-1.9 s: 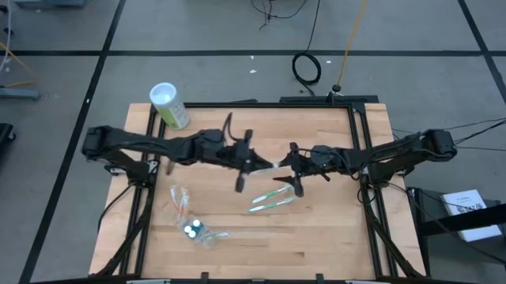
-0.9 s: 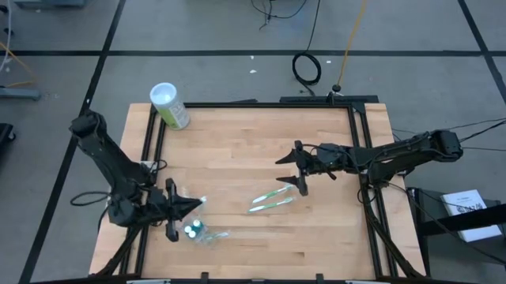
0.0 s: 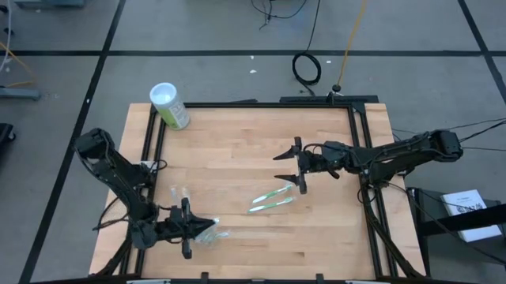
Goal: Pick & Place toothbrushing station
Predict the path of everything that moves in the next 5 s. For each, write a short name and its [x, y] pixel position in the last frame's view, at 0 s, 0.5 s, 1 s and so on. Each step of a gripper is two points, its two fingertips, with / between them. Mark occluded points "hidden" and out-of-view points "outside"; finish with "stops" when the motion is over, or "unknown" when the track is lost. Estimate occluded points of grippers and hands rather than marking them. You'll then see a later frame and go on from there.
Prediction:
green and white toothbrush: [273, 193] [273, 193] [273, 193] [273, 193] [273, 193] [273, 193] [273, 193] [268, 196] [262, 199] [258, 201] [258, 201]
robot's left gripper: [215, 223]/[215, 223] [216, 235]/[216, 235] [215, 224]/[216, 235] [213, 223]/[213, 243] [213, 204]/[216, 224] [247, 185]/[248, 198] [260, 194]/[260, 204] [261, 195]/[262, 204] [254, 194]/[255, 203] [266, 186]/[268, 196] [274, 189]/[276, 198]
robot's right gripper: [274, 175]/[273, 159] [274, 175]/[273, 160] [275, 176]/[274, 160] [275, 176]/[274, 161] [277, 180]/[276, 165] [289, 193]/[287, 179] [294, 190]/[296, 178] [284, 203]/[283, 191] [280, 200]/[277, 187] [280, 199]/[277, 185] [283, 187]/[281, 172]

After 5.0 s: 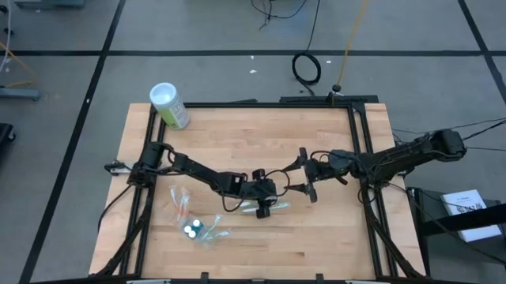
green and white toothbrush: [258, 201] [258, 202] [258, 202] [258, 199] [258, 191] [210, 211] [210, 230] [212, 233] [215, 237] [216, 238] hidden
robot's left gripper: [274, 189]/[276, 198] [271, 190]/[272, 199] [272, 189]/[273, 198] [274, 192]/[274, 193] [272, 186]/[272, 186] [222, 204]/[222, 204] [219, 227]/[219, 228] [223, 235]/[222, 239] [227, 230]/[224, 241] [230, 233]/[226, 247] [252, 235]/[249, 248]
robot's right gripper: [283, 187]/[281, 172] [284, 188]/[281, 173] [284, 188]/[281, 173] [284, 188]/[281, 173] [284, 186]/[282, 171] [283, 180]/[281, 165] [282, 177]/[281, 162] [282, 177]/[281, 162] [282, 178]/[281, 162] [284, 185]/[281, 169] [285, 207]/[279, 191]

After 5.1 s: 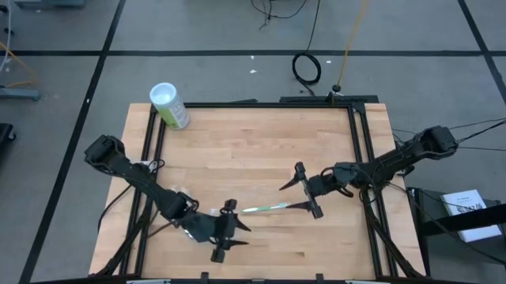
robot's left gripper: [251, 231]/[248, 244] [250, 234]/[247, 246] [249, 232]/[247, 245] [248, 231]/[246, 243] [250, 229]/[247, 241] [250, 227]/[247, 239] [266, 212]/[265, 224] [271, 210]/[270, 220] [267, 201]/[267, 210] [281, 197]/[281, 207] [282, 200]/[282, 209]
robot's right gripper: [285, 207]/[279, 191] [286, 208]/[280, 191] [286, 208]/[280, 191] [286, 208]/[279, 192] [286, 208]/[279, 192] [286, 208]/[279, 192] [293, 207]/[287, 190] [297, 201]/[291, 184] stops

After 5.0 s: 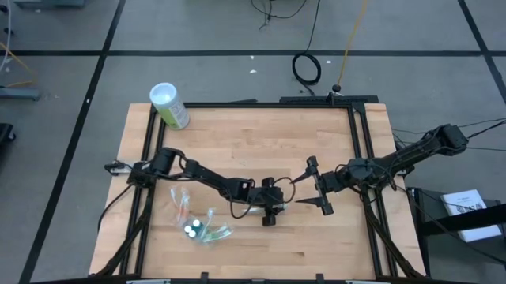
green and white toothbrush: [266, 208] [265, 207] [249, 202] [208, 202] [204, 236] [210, 242] [217, 247] [223, 253] [229, 261] [232, 264] [232, 264]
robot's left gripper: [282, 200]/[282, 209] [283, 204]/[283, 205] [273, 206]/[273, 207] [213, 203]/[212, 203] [215, 245]/[215, 246] [223, 253]/[222, 253] [231, 244]/[230, 249] [233, 231]/[228, 250] [234, 229]/[229, 248] [239, 233]/[234, 253] [240, 233]/[235, 252]
robot's right gripper: [296, 201]/[290, 184] [296, 201]/[290, 184] [299, 182]/[298, 164] [297, 182]/[297, 165] [297, 182]/[297, 165] [297, 183]/[297, 165] [297, 183]/[297, 165] [297, 183]/[297, 165] [297, 183]/[297, 165] [294, 193]/[291, 176] [258, 246]/[255, 230]

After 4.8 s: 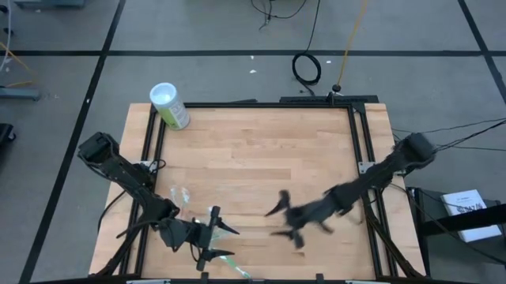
green and white toothbrush: [232, 264] [232, 264] [232, 263] [238, 256] [253, 233] [262, 196] [257, 175] [254, 165] [254, 144] [264, 135] [270, 140]
robot's left gripper: [239, 235]/[235, 254] [236, 234]/[231, 253] [235, 235]/[230, 254] [236, 234]/[231, 253] [237, 229]/[233, 249] [247, 188]/[245, 206] [246, 157]/[247, 173] [243, 166]/[243, 167] [232, 144]/[233, 144] [257, 143]/[257, 144] [261, 150]/[261, 150]
robot's right gripper: [272, 230]/[268, 213] [244, 266]/[241, 249] [234, 275]/[233, 258] [236, 262]/[236, 255] [264, 234]/[264, 234] [270, 191]/[270, 191] [262, 169]/[262, 169] [256, 169]/[256, 168] [265, 162]/[265, 152] [283, 158]/[286, 149] [276, 151]/[277, 140]

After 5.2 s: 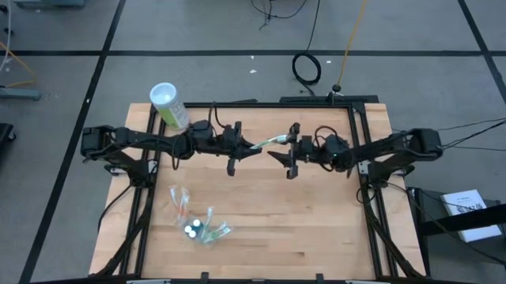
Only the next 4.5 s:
green and white toothbrush: [270, 142] [271, 145] [273, 148] [276, 154] [279, 164] [277, 169] [277, 169] [267, 167] [236, 188] [195, 225]
robot's left gripper: [261, 150]/[261, 150] [261, 151]/[261, 151] [261, 150]/[261, 151] [261, 147]/[262, 152] [277, 157]/[277, 173] [284, 156]/[283, 172] [286, 158]/[286, 171] [282, 159]/[282, 159] [237, 183]/[236, 183] [202, 218]/[202, 218]
robot's right gripper: [269, 150]/[270, 140] [260, 149]/[260, 142] [259, 147]/[259, 146] [273, 147]/[273, 146] [269, 166]/[269, 165] [268, 171]/[268, 170] [268, 171]/[268, 170] [270, 175]/[270, 171] [281, 173]/[281, 164] [283, 170]/[283, 162]

